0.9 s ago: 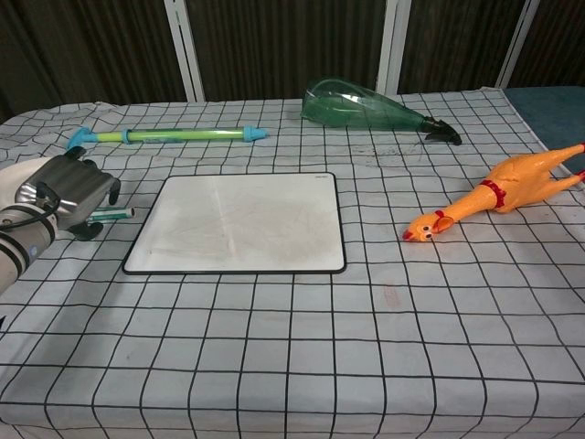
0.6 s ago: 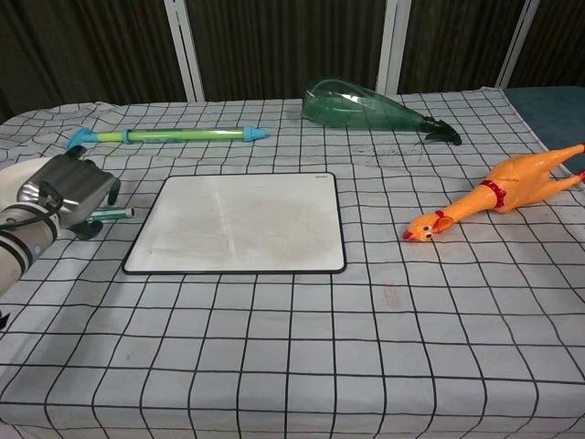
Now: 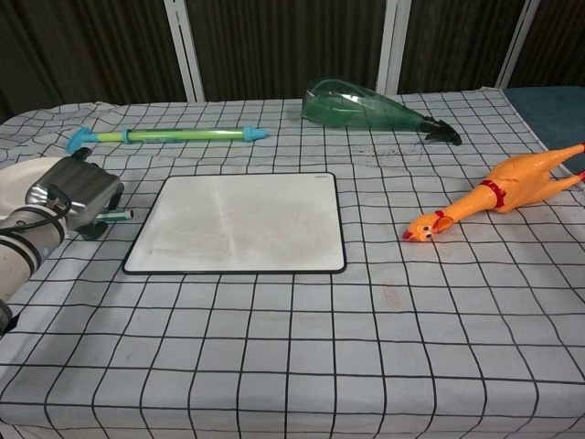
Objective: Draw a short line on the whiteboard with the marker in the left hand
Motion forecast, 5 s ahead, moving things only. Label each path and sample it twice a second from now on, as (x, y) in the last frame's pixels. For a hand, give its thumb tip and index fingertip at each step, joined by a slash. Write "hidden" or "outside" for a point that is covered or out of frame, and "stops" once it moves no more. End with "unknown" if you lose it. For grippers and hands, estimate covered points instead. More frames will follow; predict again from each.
green and white marker: (96, 217) (97, 219) (113, 203) (206, 210) (250, 218) (241, 217) (231, 219) (219, 221) (207, 221) (197, 213) (136, 181)
left robot hand: (105, 224)/(110, 209) (107, 226)/(112, 211) (125, 209)/(127, 196) (219, 215)/(222, 198) (263, 221)/(265, 205) (255, 220)/(257, 204) (246, 223)/(248, 207) (233, 224)/(235, 208) (220, 224)/(222, 208) (210, 216)/(212, 200) (150, 187)/(152, 170)

